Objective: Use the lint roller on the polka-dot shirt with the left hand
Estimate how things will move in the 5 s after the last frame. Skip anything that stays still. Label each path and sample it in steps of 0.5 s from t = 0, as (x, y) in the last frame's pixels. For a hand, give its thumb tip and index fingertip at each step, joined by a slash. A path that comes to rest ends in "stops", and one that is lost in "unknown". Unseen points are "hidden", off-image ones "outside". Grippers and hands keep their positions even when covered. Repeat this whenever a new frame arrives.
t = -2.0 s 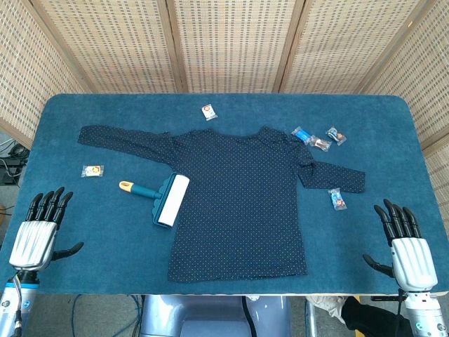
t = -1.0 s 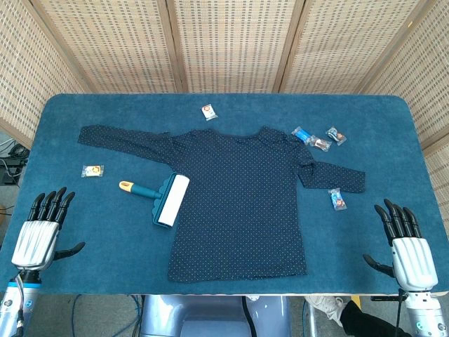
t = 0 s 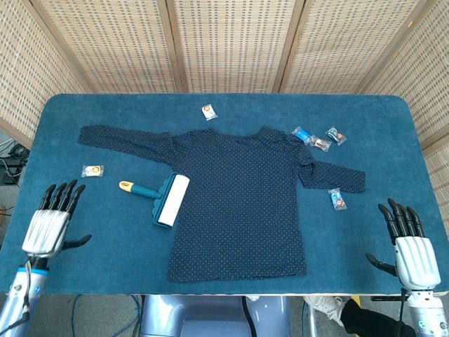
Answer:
teal lint roller: (162, 198) (162, 198) (162, 198) (162, 198) (162, 198) (162, 198) (162, 198) (162, 198) (162, 198) (162, 198) (157, 190)
left robot hand: (91, 236)/(85, 185) (98, 201)/(109, 168) (114, 190)/(129, 162) (125, 191)/(134, 161) (128, 193)/(132, 174) (134, 197)/(140, 176) (139, 198)/(145, 176) (142, 199)/(148, 178) (145, 201)/(150, 182) (143, 202)/(150, 183) (137, 196)/(144, 177)
right robot hand: (366, 253)/(379, 204) (368, 252)/(380, 203) (372, 249)/(386, 199) (373, 246)/(389, 198) (373, 246)/(389, 197) (374, 245)/(390, 197) (375, 245)/(391, 197) (377, 244)/(394, 196) stops

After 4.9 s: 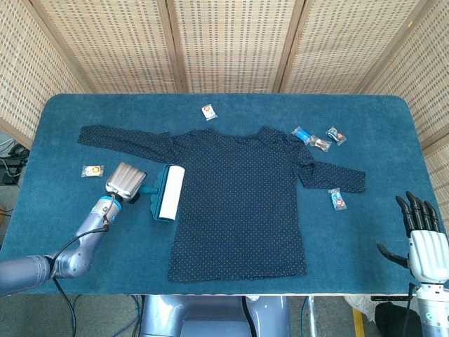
teal lint roller: (159, 191) (153, 186) (168, 186) (182, 187) (197, 190) (216, 193) (236, 198) (218, 197) (194, 200) (197, 201) (219, 202)
left robot hand: (138, 197)/(145, 178) (133, 192)/(142, 173) (140, 178)/(145, 163) (150, 175)/(155, 161) (166, 180)/(171, 166) (188, 184)/(193, 169) (208, 191)/(214, 175) (191, 189)/(196, 173) (165, 191)/(172, 175) (168, 190)/(174, 175) (190, 193)/(196, 177)

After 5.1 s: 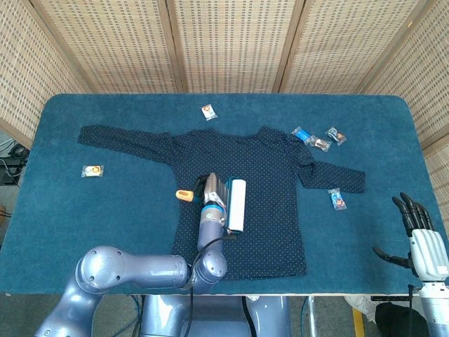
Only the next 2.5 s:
teal lint roller: (224, 203) (222, 205) (187, 199) (173, 188) (152, 192) (143, 194)
left robot hand: (195, 193)/(201, 178) (193, 196)/(199, 180) (154, 191)/(160, 175) (134, 185)/(140, 165) (121, 191)/(130, 160) (114, 195)/(120, 158)
right robot hand: (373, 247)/(392, 197) (372, 248)/(391, 198) (369, 249)/(388, 199) (367, 251)/(384, 201) (362, 254)/(376, 205) (362, 255)/(376, 206)

